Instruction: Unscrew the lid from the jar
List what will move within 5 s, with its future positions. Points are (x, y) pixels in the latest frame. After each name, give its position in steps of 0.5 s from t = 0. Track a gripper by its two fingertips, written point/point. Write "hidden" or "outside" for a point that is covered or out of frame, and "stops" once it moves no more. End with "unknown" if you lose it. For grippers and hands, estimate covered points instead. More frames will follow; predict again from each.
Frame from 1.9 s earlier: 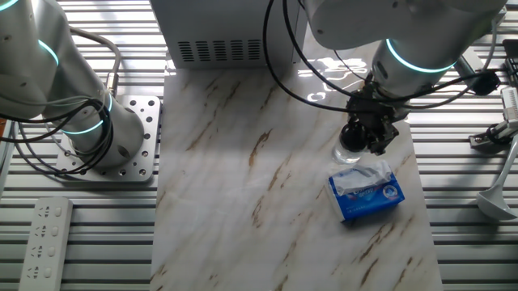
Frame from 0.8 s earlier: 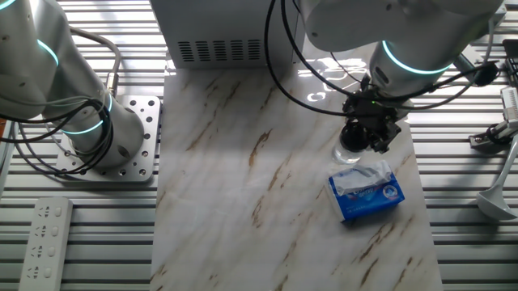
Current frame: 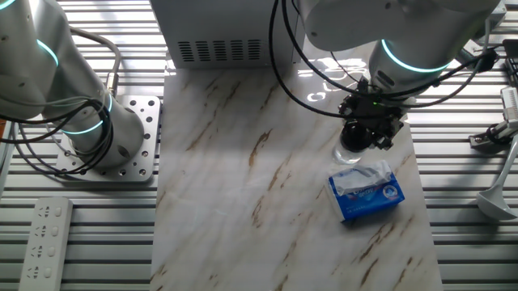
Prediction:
gripper: (349, 126)/(371, 145) (348, 127)/(372, 143) (347, 128)/(373, 141) (347, 129)/(373, 140) (346, 129)/(373, 140) (347, 129)/(374, 139) (346, 127)/(373, 137) (347, 127)/(374, 136) stops

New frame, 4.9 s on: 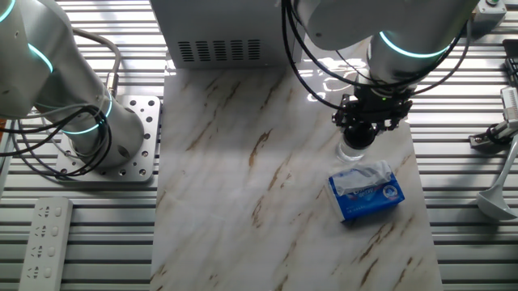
gripper: (346, 130)/(374, 133) (343, 127)/(379, 134) (345, 121)/(378, 138) (350, 117)/(374, 144) (356, 115)/(368, 147) (359, 121)/(364, 146) (359, 122)/(365, 147) (359, 118)/(365, 151) (360, 118)/(364, 151) stops

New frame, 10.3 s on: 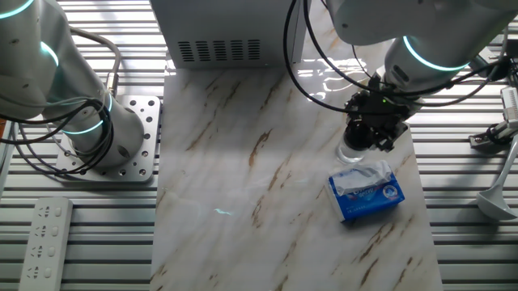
gripper: (352, 125)/(371, 146) (351, 126)/(372, 146) (350, 127)/(373, 144) (349, 128)/(374, 143) (348, 130)/(374, 141) (347, 132)/(375, 139) (347, 135)/(376, 137) (347, 137)/(375, 135) (347, 136)/(375, 135) (346, 136)/(376, 134) (342, 133)/(385, 132)

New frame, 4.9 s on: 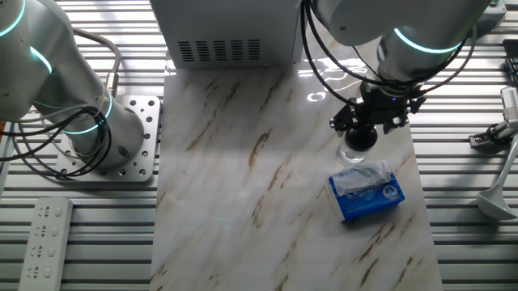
gripper: (344, 135)/(381, 133) (343, 127)/(389, 131) (350, 118)/(393, 136) (358, 116)/(386, 140) (362, 115)/(382, 145) (364, 115)/(378, 148) (365, 116)/(377, 148) (365, 118)/(375, 150) (364, 118)/(373, 151) stops

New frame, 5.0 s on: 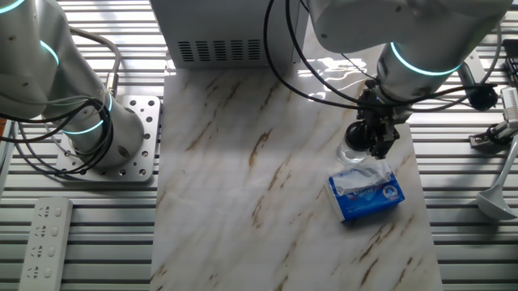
gripper: (361, 120)/(371, 152) (362, 124)/(369, 149) (361, 124)/(371, 149) (359, 125)/(372, 149) (358, 125)/(373, 148) (356, 125)/(374, 147) (355, 126)/(376, 146) (354, 127)/(376, 145) (353, 128)/(377, 144) stops

